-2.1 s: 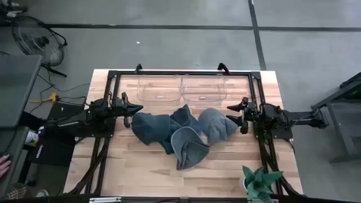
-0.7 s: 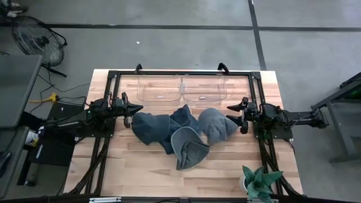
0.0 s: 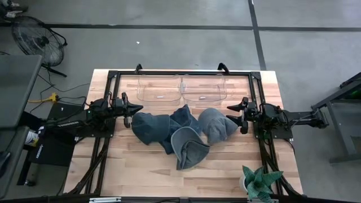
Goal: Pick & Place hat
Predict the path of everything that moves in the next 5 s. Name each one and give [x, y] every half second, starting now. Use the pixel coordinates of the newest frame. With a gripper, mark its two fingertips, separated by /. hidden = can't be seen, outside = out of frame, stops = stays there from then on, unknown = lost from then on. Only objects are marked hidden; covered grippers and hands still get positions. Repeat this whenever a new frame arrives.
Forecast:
robot's right gripper: [226, 116]/[227, 108] [226, 116]/[227, 108] [226, 116]/[227, 108] [226, 116]/[227, 108] [226, 116]/[227, 108] [226, 116]/[227, 108] [228, 115]/[229, 106] [231, 111]/[234, 106] [225, 120]/[226, 114] [224, 125]/[229, 121] [220, 129]/[227, 125]

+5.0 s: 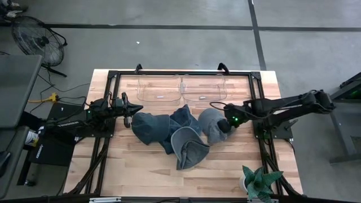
light gray cap: [217, 125] [217, 124] [216, 125] [216, 124] [216, 123] [221, 121] [222, 112] [220, 107] [218, 95] [216, 77] [210, 80]
robot's right gripper: [220, 129]/[227, 125] [220, 131]/[227, 127] [220, 132]/[227, 128] [220, 129]/[225, 126] [223, 128]/[223, 128] [227, 124]/[227, 124] [229, 110]/[229, 110] [229, 106]/[229, 106] [224, 96]/[224, 96] [221, 74]/[221, 74] [216, 77]/[216, 76]

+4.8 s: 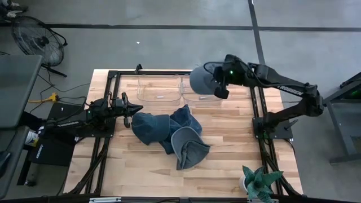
light gray cap: [208, 78] [213, 81] [215, 84] stops
robot's right gripper: [214, 76]/[214, 76] [218, 77]/[218, 77] [219, 79]/[219, 79] [220, 82]/[220, 82] [219, 82]/[219, 82] [221, 80]/[221, 80] [219, 82]/[219, 82] [219, 83]/[219, 81] [221, 87]/[223, 79] [223, 88]/[225, 81] [220, 103]/[219, 96]

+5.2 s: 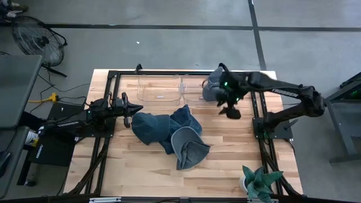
gray cap with pale-edged brim: [189, 148] [189, 148] [189, 148] [189, 148] [189, 148] [189, 148] [188, 148] [187, 148] [186, 147] [187, 142] [187, 137]
robot's right gripper: [219, 115]/[217, 108] [215, 138]/[213, 131] [210, 147]/[210, 140] [208, 150]/[208, 142] [205, 154]/[205, 145] [202, 152]/[203, 145] [203, 150]/[203, 149] [202, 150]/[202, 150] [200, 149]/[200, 149] [204, 142]/[204, 142] [204, 134]/[204, 134]

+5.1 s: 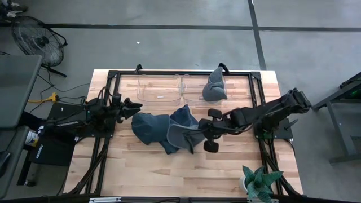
gray cap with pale-edged brim: [187, 136] [185, 131] [185, 127] [185, 124] [184, 122] [182, 119] [181, 116] [182, 116] [184, 109] [187, 97] [190, 88]
robot's left gripper: [142, 105]/[140, 109] [149, 107]/[148, 111] [166, 111]/[165, 117] [174, 113]/[173, 118] [174, 113]/[174, 118] [175, 111]/[175, 115] [177, 107]/[177, 108] [177, 106]/[177, 107] [181, 100]/[181, 100] [182, 91]/[182, 91] [178, 85]/[178, 85]
robot's right gripper: [203, 132]/[203, 132] [200, 123]/[200, 123] [200, 117]/[200, 117] [201, 113]/[201, 113] [199, 110]/[199, 110] [194, 106]/[194, 106] [193, 103]/[193, 103] [195, 103]/[196, 100] [205, 97]/[207, 91] [218, 89]/[221, 84] [219, 87]/[220, 83]

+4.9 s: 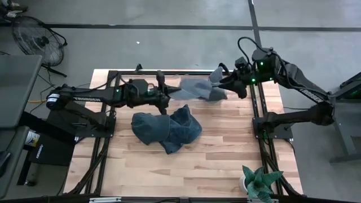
gray cap with pale-edged brim: [190, 89] [188, 86] [184, 79] [181, 75] [180, 73] [180, 72] [181, 74] [182, 73] [182, 73] [189, 80] [188, 76]
robot's left gripper: [180, 88]/[180, 88] [179, 86]/[179, 87] [180, 85]/[180, 85] [179, 81]/[179, 81] [178, 79]/[178, 79] [179, 79]/[179, 79] [180, 79]/[180, 79] [180, 78]/[180, 78] [180, 78]/[180, 78] [182, 79]/[181, 80] [175, 71]/[176, 77]
robot's right gripper: [219, 87]/[219, 83] [214, 82]/[213, 80] [207, 70]/[207, 71] [206, 70]/[206, 71] [206, 70]/[205, 71] [203, 75]/[202, 76] [199, 71]/[199, 72] [200, 73]/[199, 73] [200, 74]/[200, 74] [200, 74]/[200, 74] [202, 69]/[202, 69]

